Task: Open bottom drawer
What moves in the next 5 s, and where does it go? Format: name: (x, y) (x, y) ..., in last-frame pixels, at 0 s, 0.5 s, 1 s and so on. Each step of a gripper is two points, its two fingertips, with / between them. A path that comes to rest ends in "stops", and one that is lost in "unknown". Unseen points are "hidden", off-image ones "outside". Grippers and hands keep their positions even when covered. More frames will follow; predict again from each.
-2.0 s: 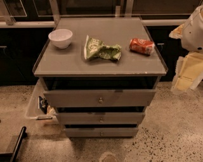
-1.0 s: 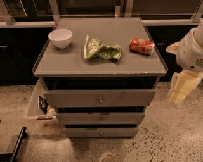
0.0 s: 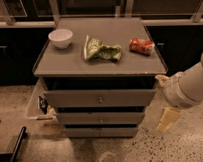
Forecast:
robot gripper with yellow fingers: (155, 77)/(160, 131) (153, 78)/(158, 133) (151, 81)/(155, 136) (148, 87)/(152, 141) (145, 94)/(150, 146) (143, 104)/(148, 153) (140, 113)/(146, 159) (139, 114)/(145, 159) (137, 116)/(143, 160) (134, 118)/(140, 160) (133, 120)/(139, 160)

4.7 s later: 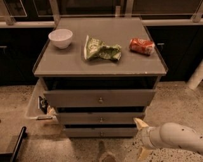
robot gripper with yellow fingers: (134, 119)/(140, 159) (133, 120)/(138, 160) (132, 121)/(137, 161) (130, 123)/(135, 161) (126, 125)/(132, 161) (122, 128)/(129, 161) (121, 129)/(127, 161) (120, 129)/(126, 161) (119, 128)/(125, 159) (119, 126)/(124, 154) (120, 125)/(124, 151)

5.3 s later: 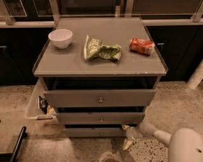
robot gripper with yellow fingers: (122, 125)/(124, 149) (123, 125)/(123, 146) (123, 126)/(123, 145) (123, 126)/(123, 146) (122, 125)/(122, 147) (122, 125)/(122, 145) (122, 126)/(120, 140) (120, 128)/(119, 137) (119, 129)/(119, 138) (119, 129)/(120, 139) (120, 130)/(120, 142)

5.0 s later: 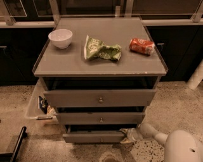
grey drawer with round knob: (101, 134) (101, 135) (101, 136) (101, 136) (101, 136) (101, 136) (101, 136) (101, 139) (101, 140) stops
robot gripper with yellow fingers: (120, 130)/(120, 142) (121, 132)/(121, 142) (122, 134)/(122, 144) (122, 135)/(122, 144) (122, 134)/(122, 144) (123, 133)/(123, 149) (125, 135)/(125, 154) (125, 139)/(125, 152) (125, 142)/(125, 152) stops

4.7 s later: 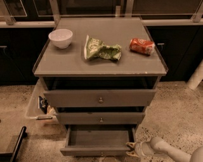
robot gripper with yellow fingers: (126, 144)/(126, 153) (125, 144)/(125, 153) (124, 144)/(125, 153) (125, 145)/(125, 155) (126, 146)/(126, 156) (126, 146)/(126, 156) (126, 146)/(126, 156) (126, 145)/(128, 158) (127, 141)/(135, 161) (128, 138)/(137, 161) (132, 135)/(141, 161)

